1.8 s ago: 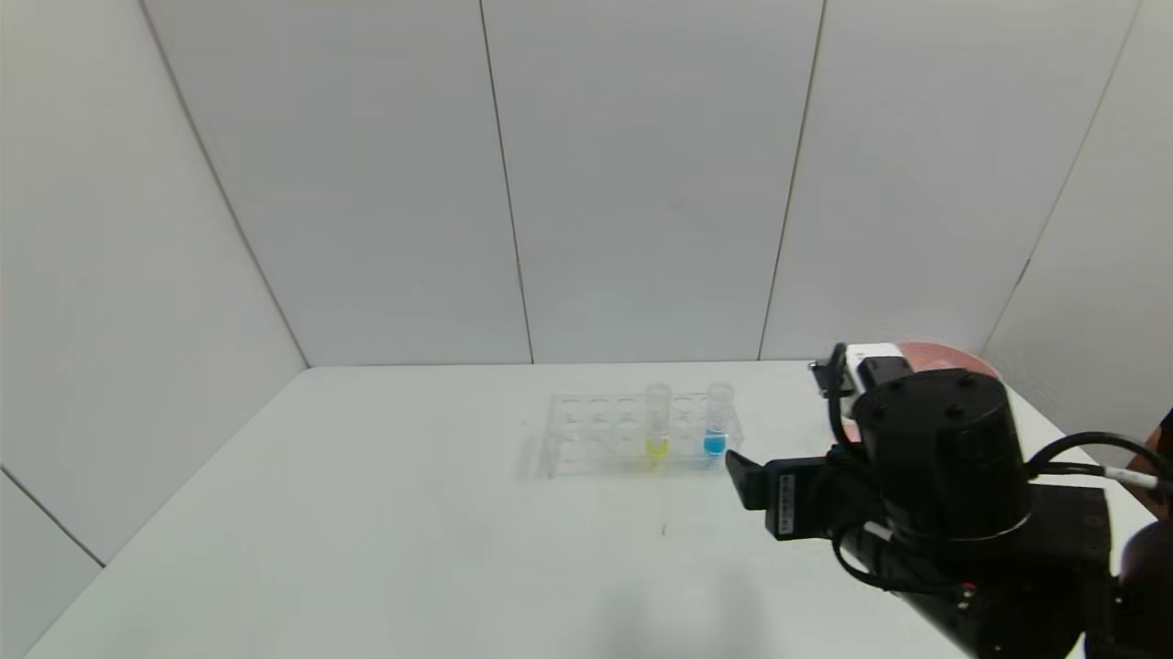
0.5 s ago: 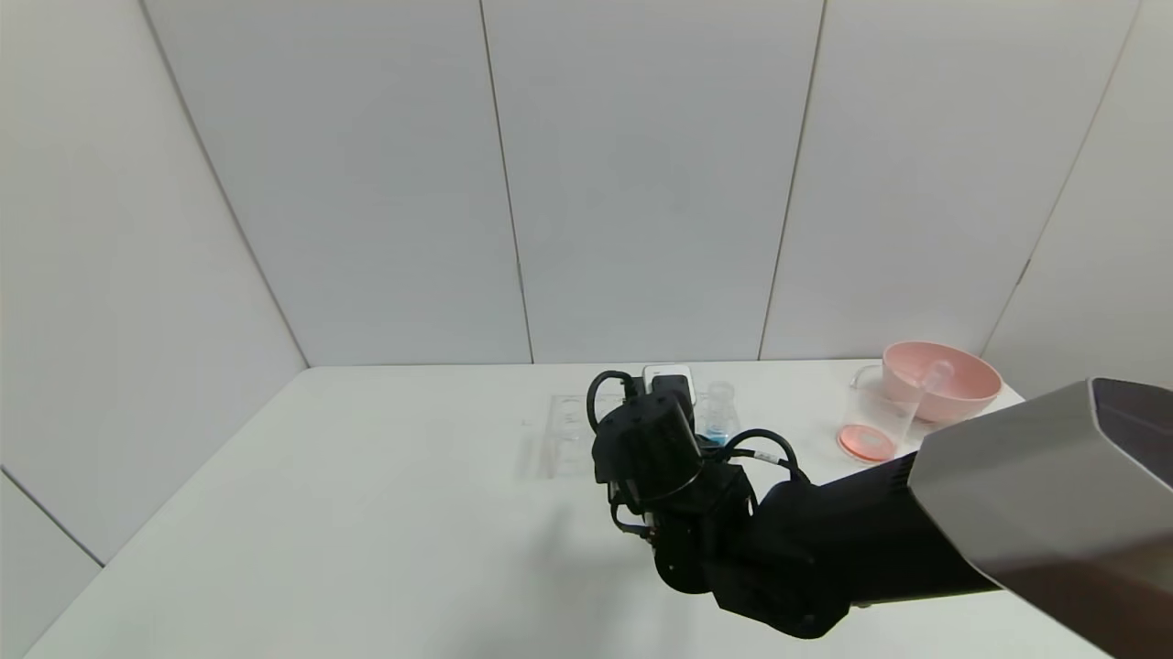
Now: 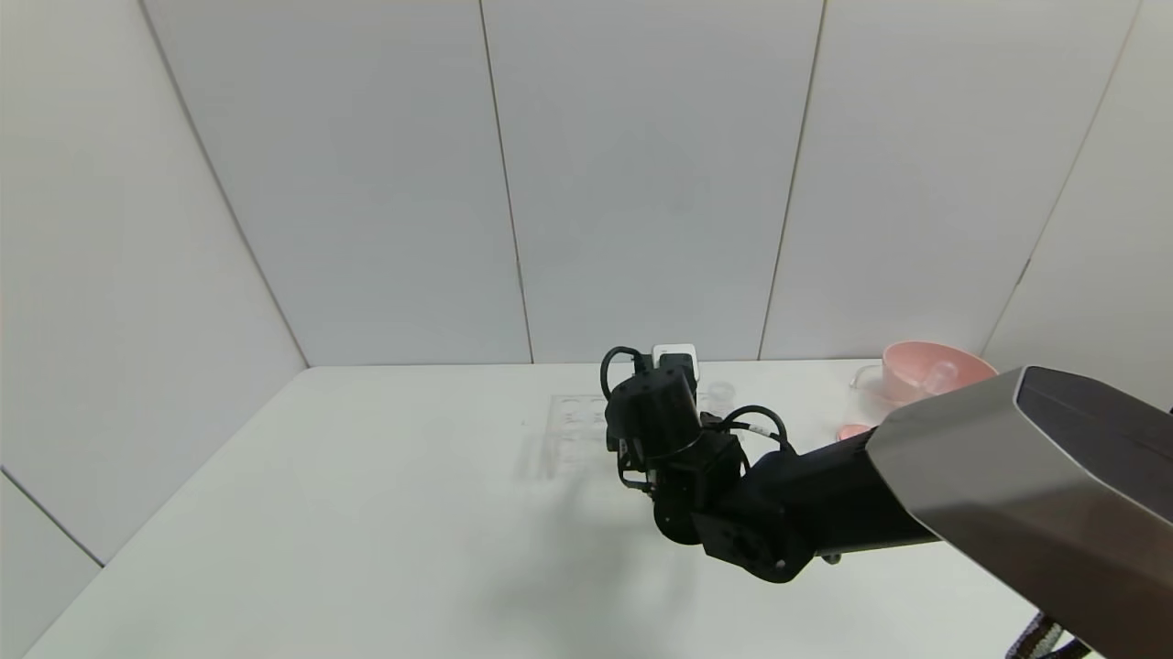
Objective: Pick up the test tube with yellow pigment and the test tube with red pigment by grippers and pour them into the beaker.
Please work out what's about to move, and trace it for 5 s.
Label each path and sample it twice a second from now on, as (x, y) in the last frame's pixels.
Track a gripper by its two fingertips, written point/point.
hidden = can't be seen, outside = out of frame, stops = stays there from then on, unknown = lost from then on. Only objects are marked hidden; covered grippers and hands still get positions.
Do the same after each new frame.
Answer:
robot's right gripper: (624, 416)/(702, 415) (619, 408)/(693, 406) (623, 406)/(695, 405) (623, 406)/(695, 405) (620, 404)/(693, 403) (640, 406)/(674, 405) (645, 408)/(666, 407) (645, 396)/(667, 396) (649, 369)/(671, 368) (653, 363)/(676, 360) (679, 376)/(703, 370)

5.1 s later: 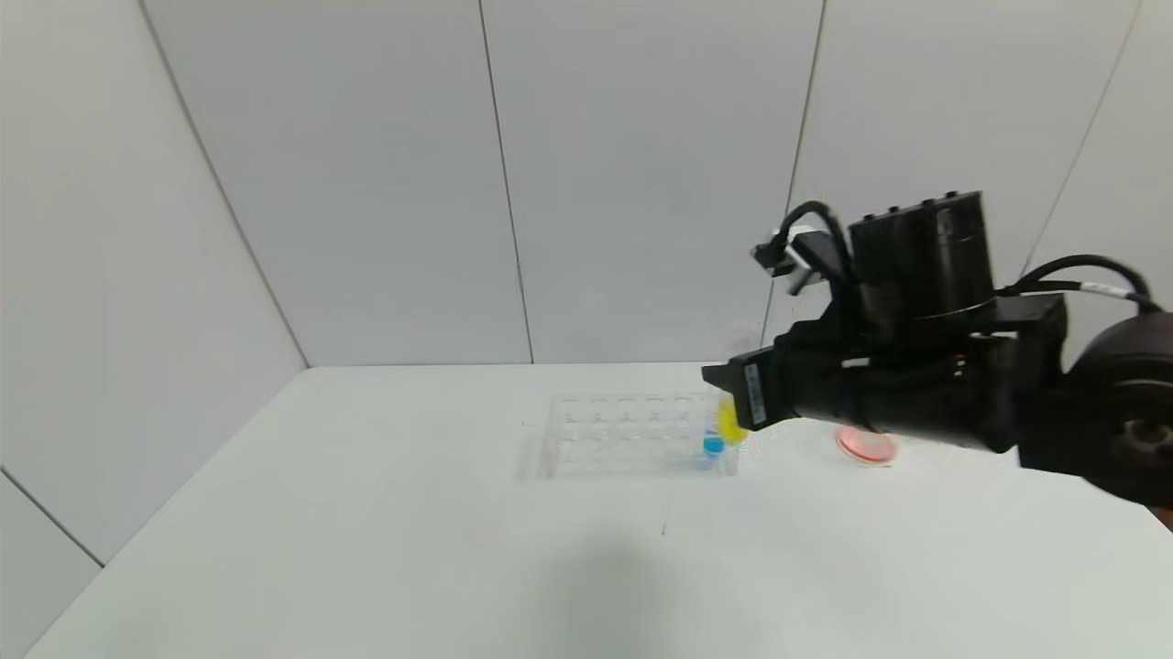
test tube with yellow pigment: (739, 383) (873, 393) (970, 384) (1002, 379) (1000, 362) (978, 344) (968, 343) (959, 343) (955, 347) (951, 351) (951, 356)
robot's right gripper: (710, 373)/(733, 366) (841, 386)/(856, 374) (941, 380)/(953, 366) (974, 376)/(985, 364) (978, 355)/(987, 344) (952, 344)/(959, 332) (947, 350)/(952, 335) (943, 351)/(947, 337) (947, 354)/(950, 338) (943, 361)/(945, 343) (933, 373)/(934, 354)

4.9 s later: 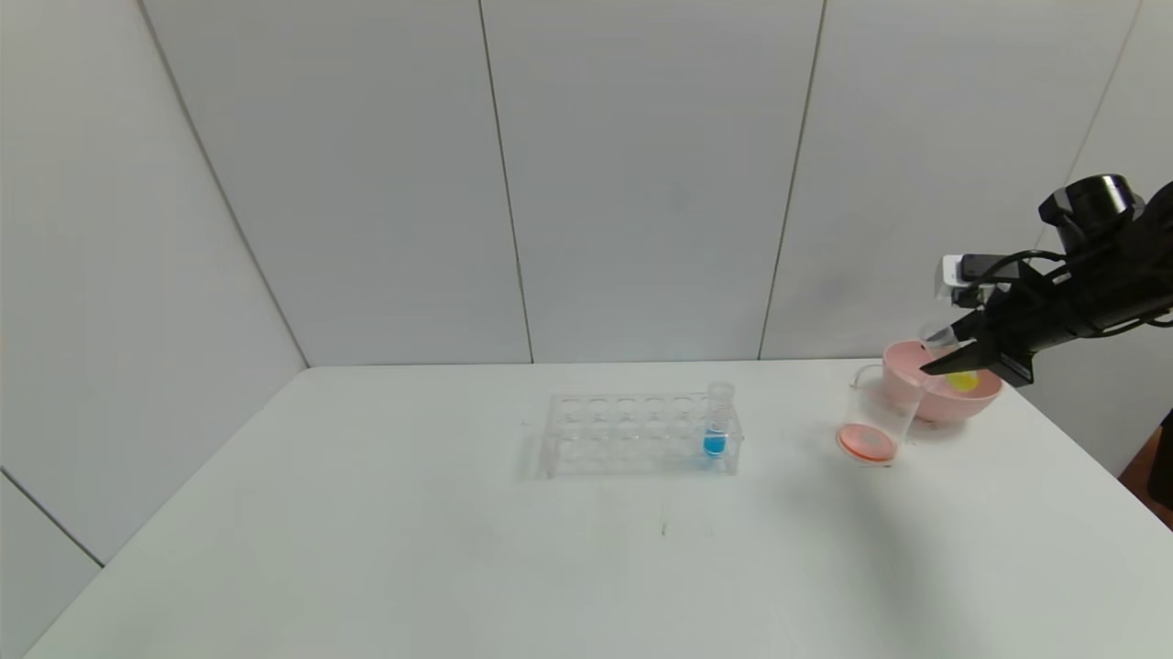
robot's right gripper: (929, 368)/(930, 350) (944, 382)/(943, 363) (942, 386)/(941, 367) (946, 381)/(945, 361) (943, 381)/(941, 360) (944, 380)/(942, 360) (953, 380)/(950, 359) stops

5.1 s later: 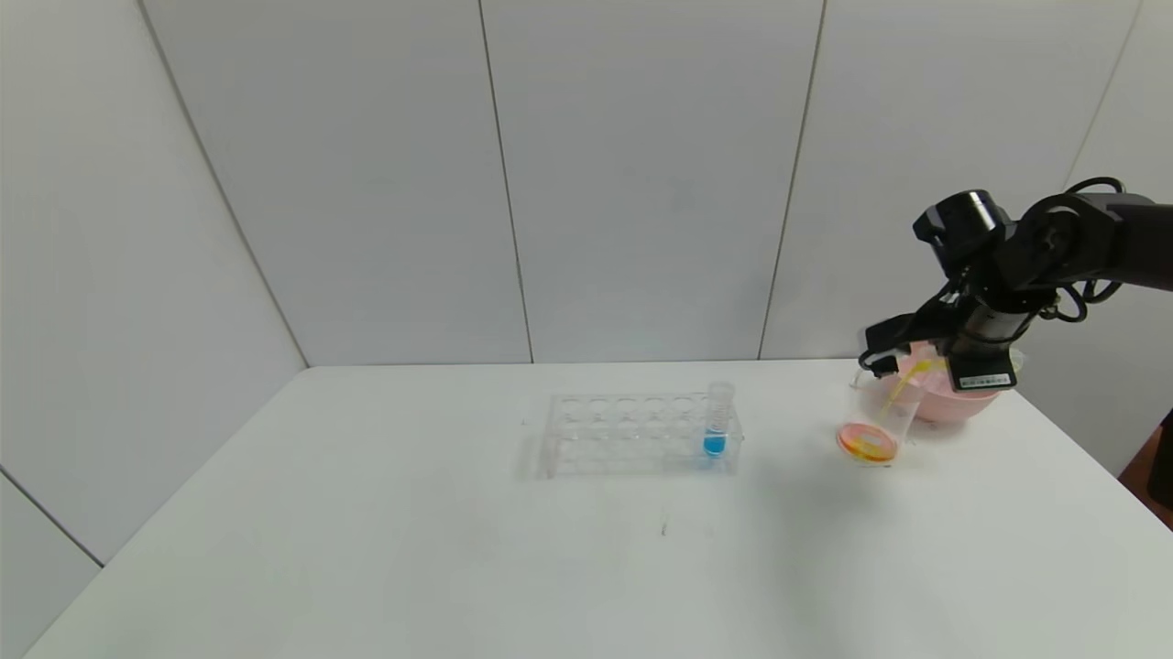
test tube with yellow pigment: (968, 362) (972, 358) (975, 351) (977, 346) (979, 342) (979, 342) (980, 342) (982, 347) (985, 357) (1015, 334) (1036, 294)
robot's right gripper: (957, 377)/(952, 356) (961, 374)/(954, 353) (967, 364)/(959, 342) (974, 355)/(965, 334) (973, 354)/(963, 333) (973, 353)/(963, 331) (976, 354)/(967, 332) (965, 375)/(963, 353) (940, 366)/(948, 353) (1000, 321)/(1015, 316) (1002, 271)/(1021, 269)

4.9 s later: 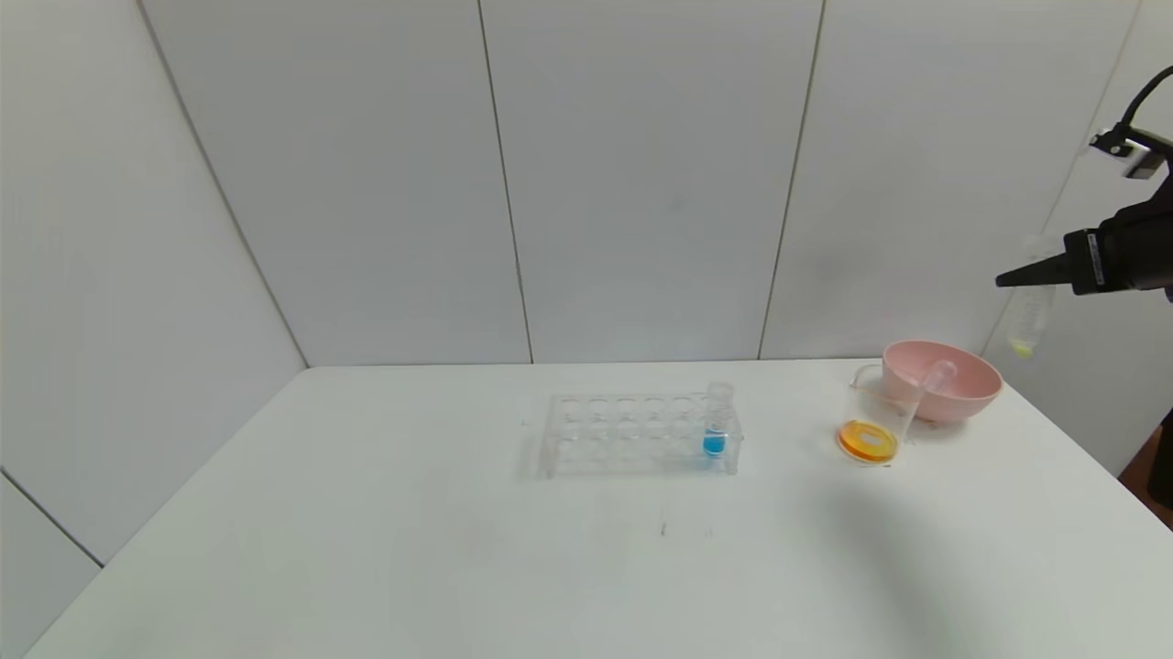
test tube with yellow pigment: (1034, 297) (1043, 287) (1054, 249) (1027, 275) (976, 311) (949, 334) (937, 354) (929, 373) stops
robot's right gripper: (1003, 282)/(1021, 281) (1028, 265)/(1052, 266) (1043, 228)/(1068, 231) (1012, 266)/(1035, 269) (956, 294)/(977, 297) (936, 320)/(956, 322) (928, 331)/(953, 333) (922, 328)/(975, 333) (919, 310)/(984, 315) (896, 302)/(972, 304) (937, 343)/(1030, 339)

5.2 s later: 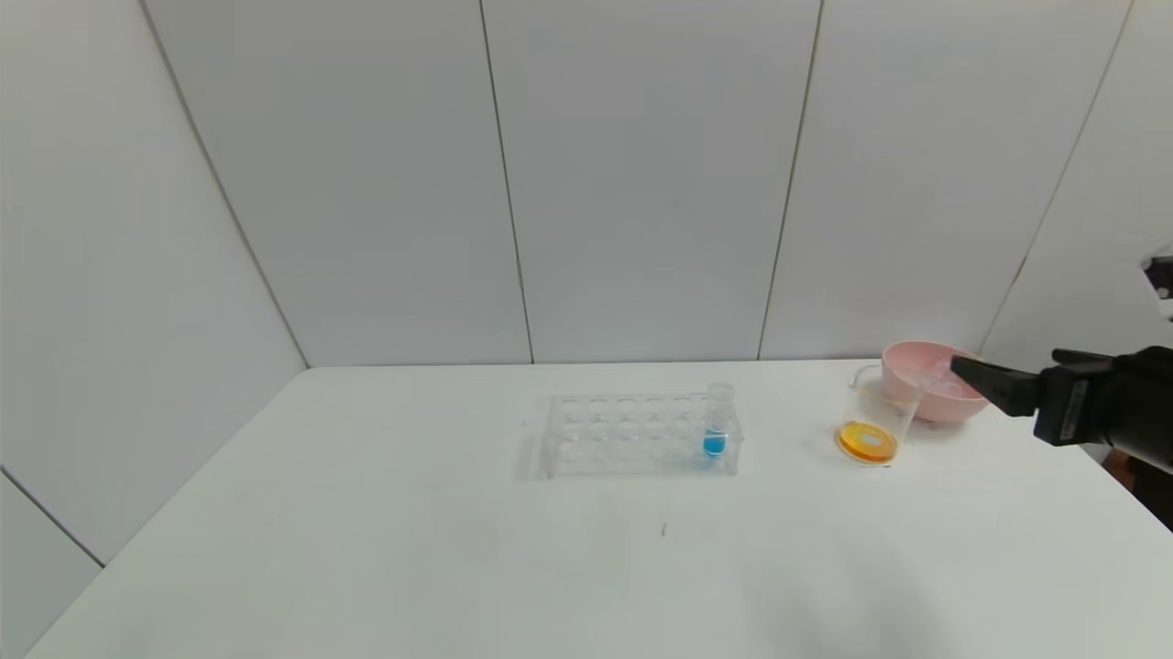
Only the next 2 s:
robot's right gripper: (973, 370)/(1075, 364) (1123, 448)/outside outside stops

